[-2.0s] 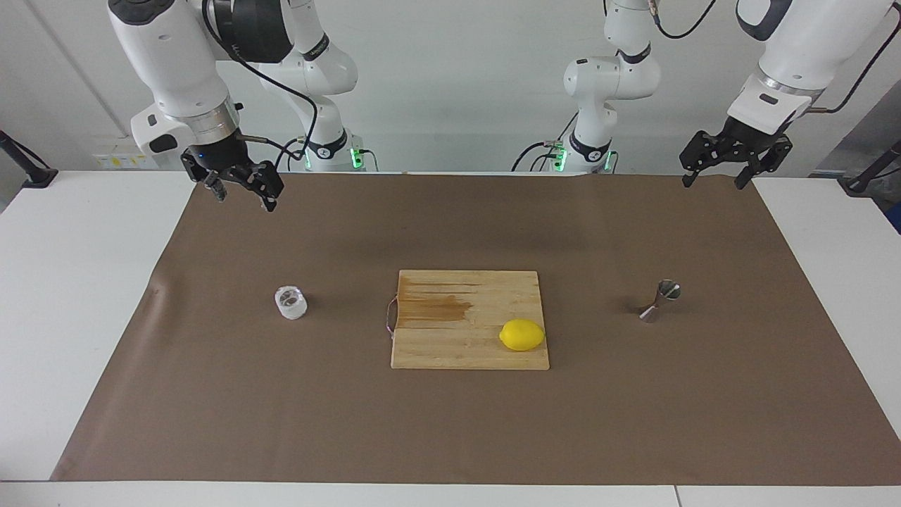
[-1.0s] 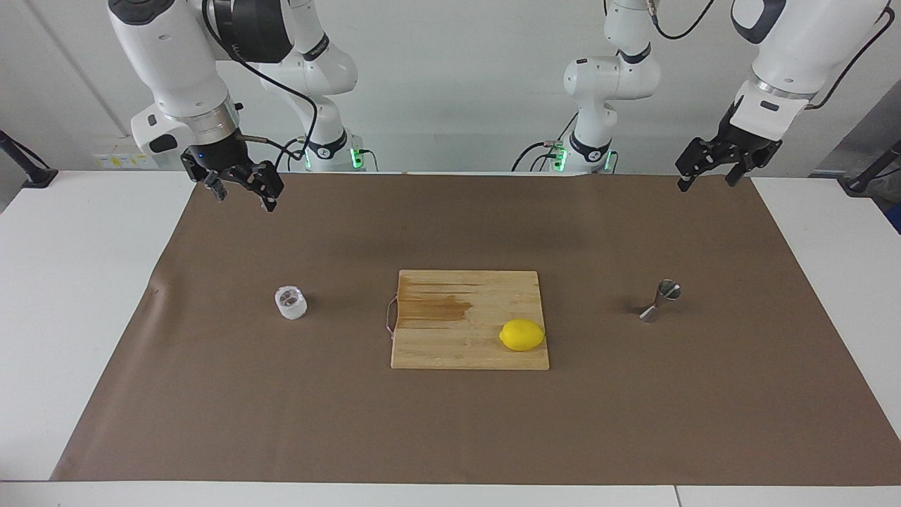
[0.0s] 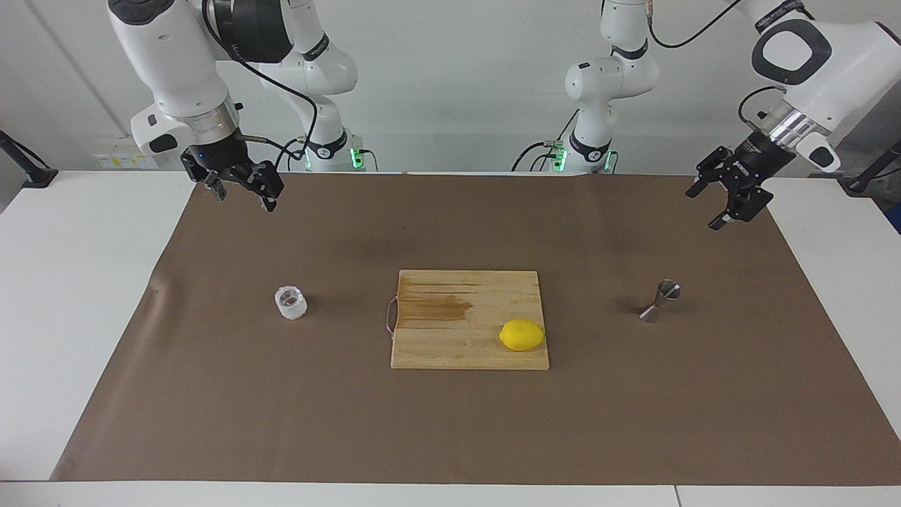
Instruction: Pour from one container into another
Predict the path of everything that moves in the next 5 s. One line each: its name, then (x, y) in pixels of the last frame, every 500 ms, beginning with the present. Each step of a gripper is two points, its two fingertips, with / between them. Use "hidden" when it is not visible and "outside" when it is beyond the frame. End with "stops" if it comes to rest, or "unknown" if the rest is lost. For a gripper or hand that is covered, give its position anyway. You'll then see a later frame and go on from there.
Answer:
robot's left gripper: (714, 226)/(692, 197) (729, 266)/(691, 237) (720, 284)/(680, 260) (705, 298)/(667, 276) (697, 303)/(659, 281) (696, 303)/(658, 281) (689, 304)/(653, 283) (684, 303)/(653, 285) (683, 303)/(653, 286) stops

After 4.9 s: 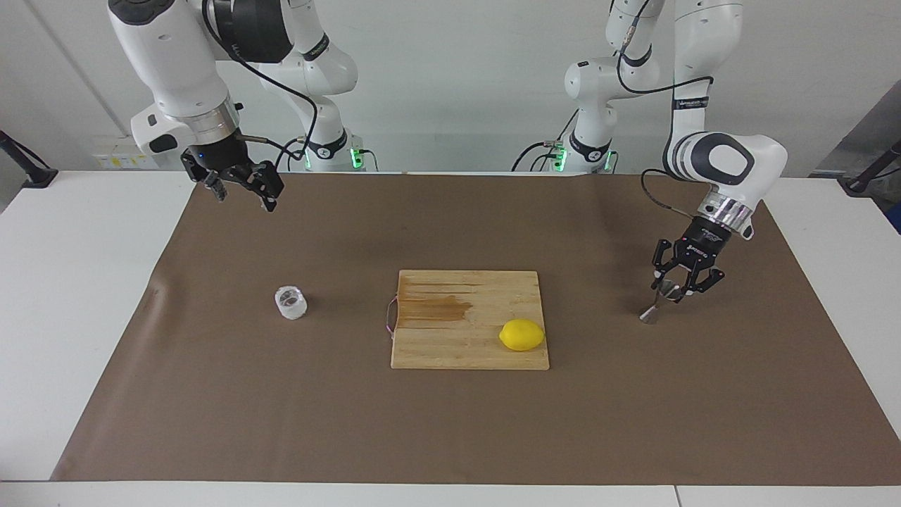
metal jigger: (660, 301) (646, 304) (612, 304) (589, 304) (492, 310) (463, 308) (442, 299) stops
robot's left gripper: (676, 302)/(656, 291) (675, 305)/(654, 293) (617, 305)/(597, 288) (558, 313)/(537, 297) (497, 311)/(476, 298) (458, 301)/(439, 289) (445, 297)/(427, 284) (445, 298)/(426, 285) (455, 299)/(421, 275) (466, 296)/(431, 272) (508, 313)/(487, 281)

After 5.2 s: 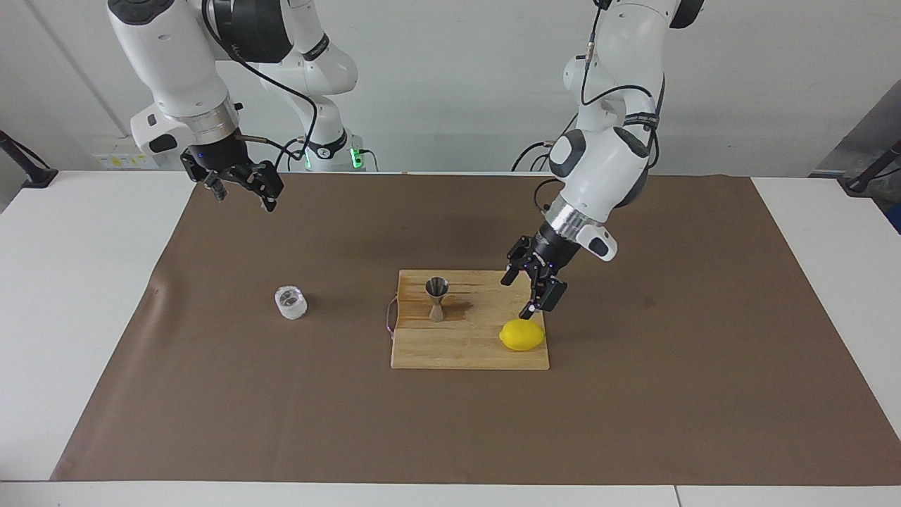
robot's left gripper: (527, 318)/(510, 287) (588, 332)/(577, 303) (619, 334)/(626, 309) (637, 320)/(663, 304) (669, 284)/(706, 274) (684, 252)/(728, 247) (688, 209)/(736, 207) (693, 191)/(742, 189) (691, 183)/(740, 182) (681, 183)/(730, 183) (681, 182)/(730, 182)
robot's right gripper: (224, 197)/(270, 207) (223, 200)/(270, 209) (228, 227)/(278, 222) (241, 259)/(282, 234) (263, 293)/(282, 257) (270, 309)/(278, 274) (266, 311)/(275, 276) (267, 311)/(273, 276) (273, 311)/(276, 276) (287, 320)/(288, 287) (291, 321)/(293, 289)

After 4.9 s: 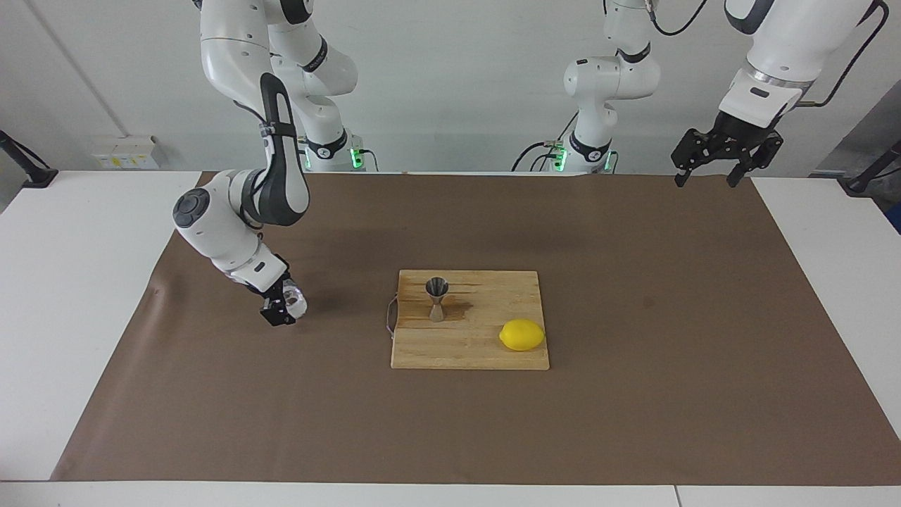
small clear glass: (290, 303) (290, 303) (291, 301) (295, 301) (306, 301) (334, 298) (359, 291) (375, 285) (387, 284) (401, 288) (410, 292)
robot's right gripper: (291, 321)/(292, 289) (292, 322)/(294, 290) (296, 317)/(298, 299) (298, 318)/(300, 299) (316, 319)/(319, 300) (343, 316)/(347, 297) (359, 311)/(363, 291) (375, 306)/(378, 286) (386, 304)/(389, 284) (400, 309)/(402, 289) (412, 311)/(412, 292)

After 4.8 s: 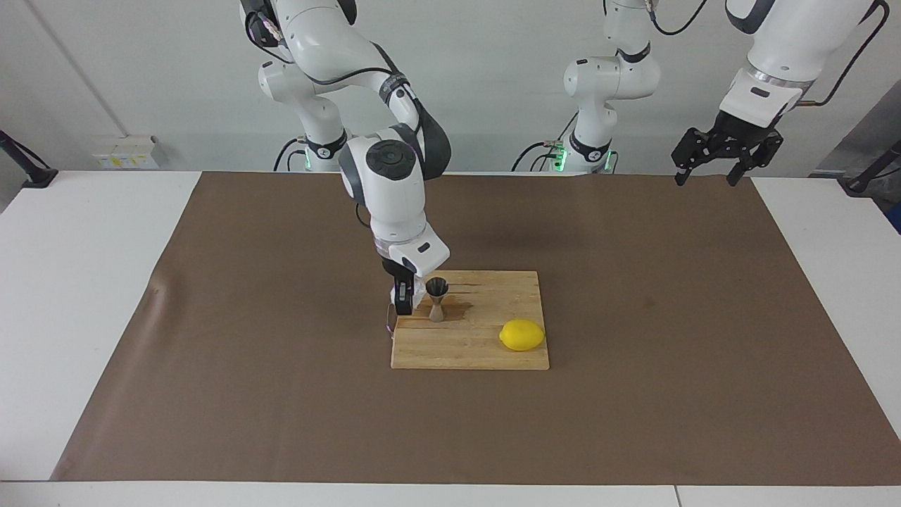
small clear glass: (408, 292) (411, 293) (410, 291) (411, 288) (406, 285) (395, 287) (369, 296) (328, 304) (308, 303) stops
robot's right gripper: (406, 312)/(408, 291) (411, 312)/(410, 293) (411, 311)/(407, 292) (415, 306)/(407, 288) (407, 305)/(401, 287) (407, 301)/(404, 282) (370, 319)/(370, 299) (328, 321)/(330, 302) (310, 322)/(313, 295) (298, 312)/(307, 278) (257, 280)/(288, 247)

